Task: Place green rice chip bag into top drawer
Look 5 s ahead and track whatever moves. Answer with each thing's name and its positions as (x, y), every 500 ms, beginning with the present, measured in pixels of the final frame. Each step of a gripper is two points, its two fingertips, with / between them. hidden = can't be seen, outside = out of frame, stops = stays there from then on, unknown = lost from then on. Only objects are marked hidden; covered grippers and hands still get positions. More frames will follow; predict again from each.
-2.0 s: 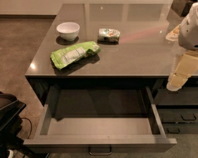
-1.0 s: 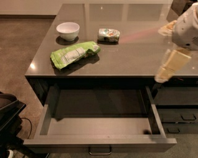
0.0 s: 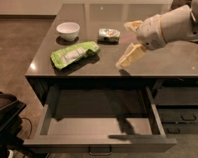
green rice chip bag: (75, 55) (75, 55) (75, 55) (75, 55) (75, 55) (75, 55) (74, 56) (75, 51) (75, 49) (76, 50) (80, 52)
robot gripper: (125, 25)/(118, 66) (120, 25)/(112, 66) (104, 24)/(96, 63) (90, 24)/(84, 63) (84, 26)/(80, 64) (81, 28)/(78, 67) (77, 33)/(75, 64) (74, 40)/(73, 55) (74, 44)/(73, 50) (74, 45)/(73, 49) (78, 45)/(78, 49)

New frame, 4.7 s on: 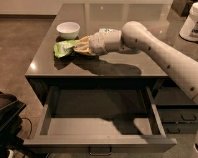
green rice chip bag: (76, 50) (82, 52) (89, 55) (93, 60) (96, 65) (100, 75) (105, 98) (108, 118) (109, 124) (110, 125) (111, 125)
robot gripper: (74, 45)/(73, 49) (81, 44)/(80, 49) (88, 44)/(87, 49) (92, 48)/(91, 54) (96, 53)/(95, 59) (101, 64)/(100, 70) (107, 87)/(105, 92) (112, 109)/(109, 114) (113, 117)/(111, 121) stops

